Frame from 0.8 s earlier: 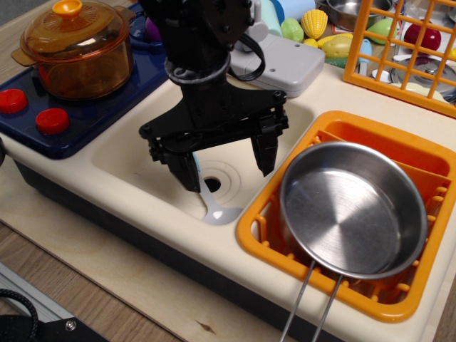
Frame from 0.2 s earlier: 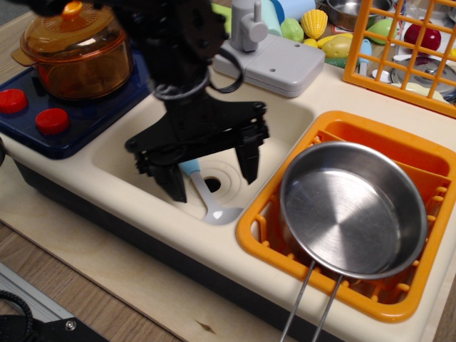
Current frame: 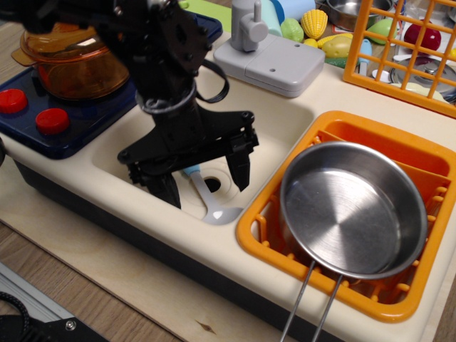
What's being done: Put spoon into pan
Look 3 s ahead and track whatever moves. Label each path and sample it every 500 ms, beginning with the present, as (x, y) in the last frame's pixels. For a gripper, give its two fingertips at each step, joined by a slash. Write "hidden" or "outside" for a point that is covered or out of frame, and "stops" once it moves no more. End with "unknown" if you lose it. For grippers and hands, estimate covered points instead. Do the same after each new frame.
gray spoon with blue handle: (197, 176) (197, 176) (208, 172) (211, 166) (215, 156) (269, 157) (327, 164)
steel pan with wire handle: (352, 214) (352, 214) (352, 214) (352, 214) (353, 214) (358, 207) (363, 201)
orange dish rack: (353, 214) (353, 214) (353, 214) (353, 214) (353, 215) (358, 211) (362, 206)
black robot gripper: (177, 208)/(242, 190) (184, 200)/(231, 184) (201, 195)/(228, 186) (204, 188)/(224, 186) (204, 173)/(225, 171) (255, 171)/(277, 169) (313, 176)/(336, 175)

